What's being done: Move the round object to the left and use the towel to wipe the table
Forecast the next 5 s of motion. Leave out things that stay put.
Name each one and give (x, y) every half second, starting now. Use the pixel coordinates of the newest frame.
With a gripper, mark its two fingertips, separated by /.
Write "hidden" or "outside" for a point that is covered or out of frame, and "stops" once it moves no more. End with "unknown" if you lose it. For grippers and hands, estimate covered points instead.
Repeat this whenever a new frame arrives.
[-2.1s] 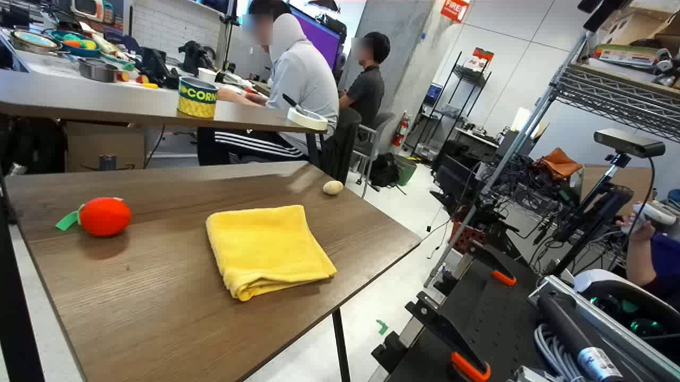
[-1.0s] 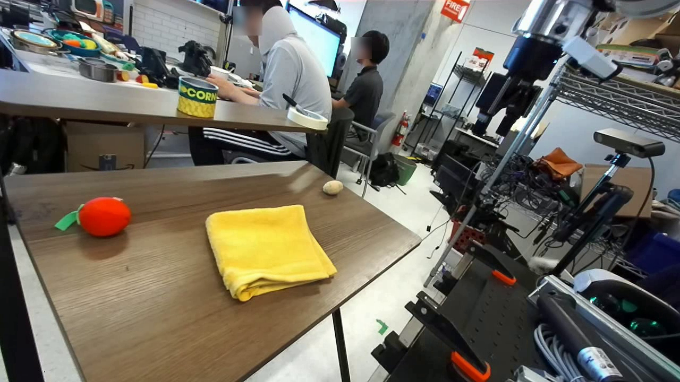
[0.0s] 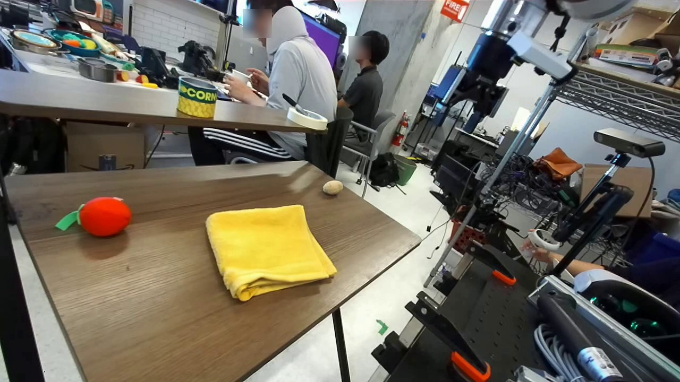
round beige potato: (333, 188) (333, 188) (333, 188) (333, 188) (333, 188) (333, 188) (333, 188) (326, 186) (313, 183) (300, 179) (236, 183)
gripper: (468, 132)/(440, 126) (425, 164)/(391, 163) (409, 175)/(379, 178) (409, 174)/(379, 177) (393, 178)/(365, 177) (377, 184)/(349, 177) (372, 181)/(345, 173) (351, 190)/(324, 177) (341, 196)/(322, 186) (317, 190)/(310, 187) (240, 188)/(231, 184)

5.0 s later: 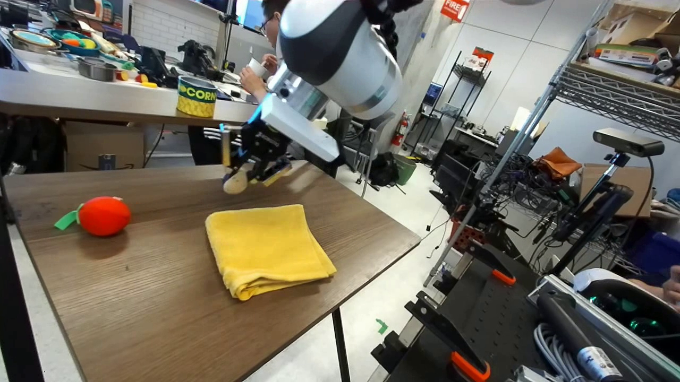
round beige potato: (236, 183) (155, 298) (124, 360) (183, 277) (208, 259) (216, 274) (223, 289) stops
gripper: (240, 188)/(231, 184) (152, 304)/(136, 307) (118, 359)/(98, 370) (180, 265)/(167, 271) (218, 269)/(207, 275) (234, 284)/(214, 298) (259, 228)/(214, 252) (311, 202)/(276, 218) (318, 227)/(285, 242) (306, 211)/(271, 225) (310, 237)/(274, 253)

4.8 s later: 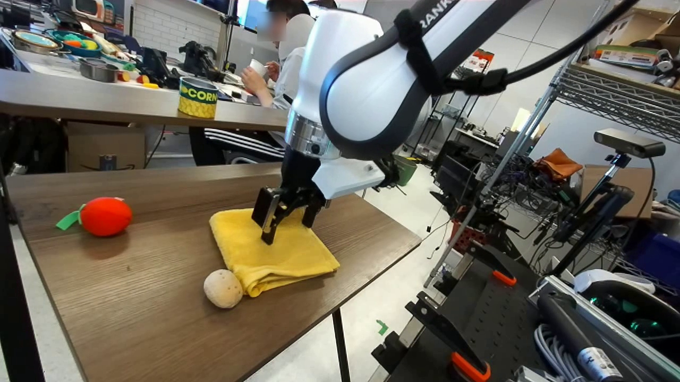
folded yellow towel: (271, 247) (282, 241) (306, 215) (309, 211) (309, 211) (310, 212) (320, 212) (339, 202) (312, 197) (273, 196) (301, 190)
gripper: (305, 224)/(268, 238) (311, 233)/(276, 247) (355, 196)/(324, 200) (338, 178)/(305, 177) (330, 193)/(294, 193) (332, 210)/(295, 213) (337, 229)/(301, 230) (361, 217)/(330, 211) (338, 212)/(306, 203) (282, 214)/(242, 206) (334, 202)/(304, 194)

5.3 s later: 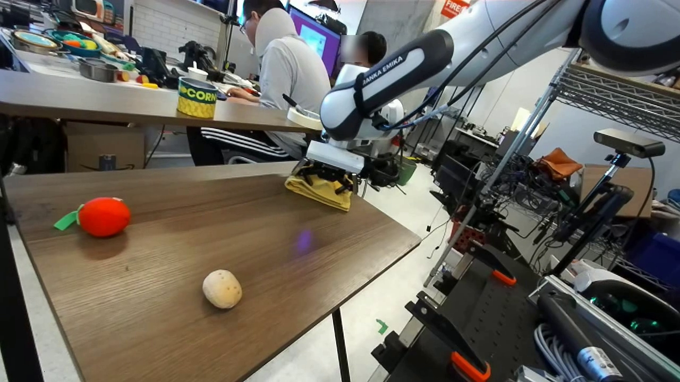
folded yellow towel: (320, 187) (262, 194) (268, 205) (313, 214) (329, 216) (325, 224) (300, 239) (292, 249) (334, 243) (363, 236) (321, 231)
gripper: (336, 202)/(306, 194) (273, 210)/(232, 205) (292, 216)/(252, 214) (337, 228)/(299, 232) (337, 228)/(300, 235) (375, 224)/(341, 228) (356, 232)/(320, 235) (303, 267)/(257, 280) (361, 254)/(323, 258) (391, 249)/(356, 250) (341, 245)/(302, 247)

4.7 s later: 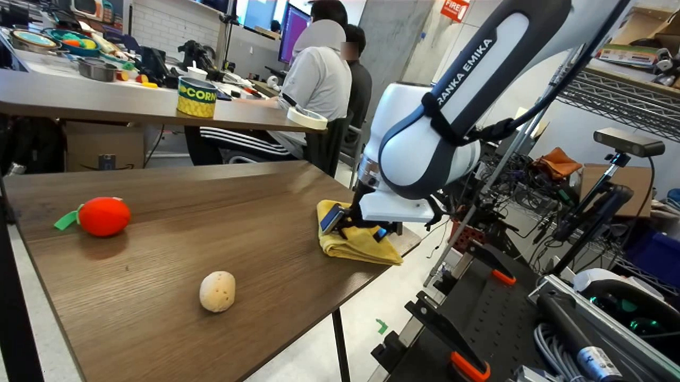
folded yellow towel: (356, 233) (296, 228) (324, 206) (303, 203) (279, 203) (256, 205) (235, 206) (231, 204) (217, 199) (217, 200) (262, 200)
gripper: (375, 247)/(339, 248) (313, 241)/(271, 243) (341, 216)/(307, 213) (339, 214)/(305, 208) (277, 210)/(235, 205) (271, 219)/(229, 218) (264, 222)/(219, 224) (261, 220)/(215, 221) (248, 212)/(202, 213) (241, 215)/(194, 217) (290, 215)/(249, 213)

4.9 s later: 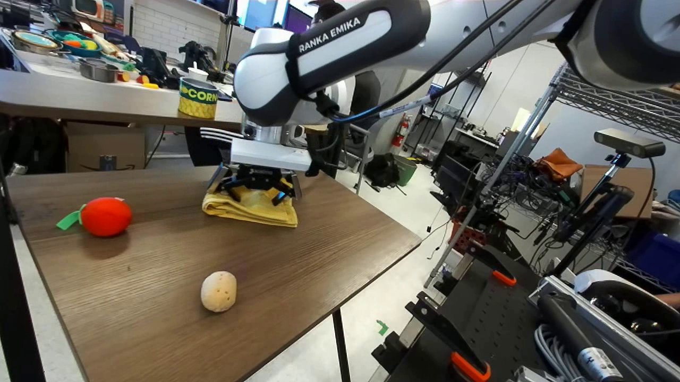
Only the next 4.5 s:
folded yellow towel: (251, 199) (292, 200) (295, 214) (295, 228) (316, 231) (341, 231) (355, 230) (294, 228) (316, 208) (315, 203)
gripper: (276, 215)/(234, 213) (315, 215)/(278, 212) (319, 215)/(282, 208) (319, 239)/(278, 232) (314, 264)/(268, 261) (360, 253)/(320, 249) (380, 248)/(343, 242) (313, 250)/(269, 244) (336, 226)/(300, 218) (338, 221)/(304, 211)

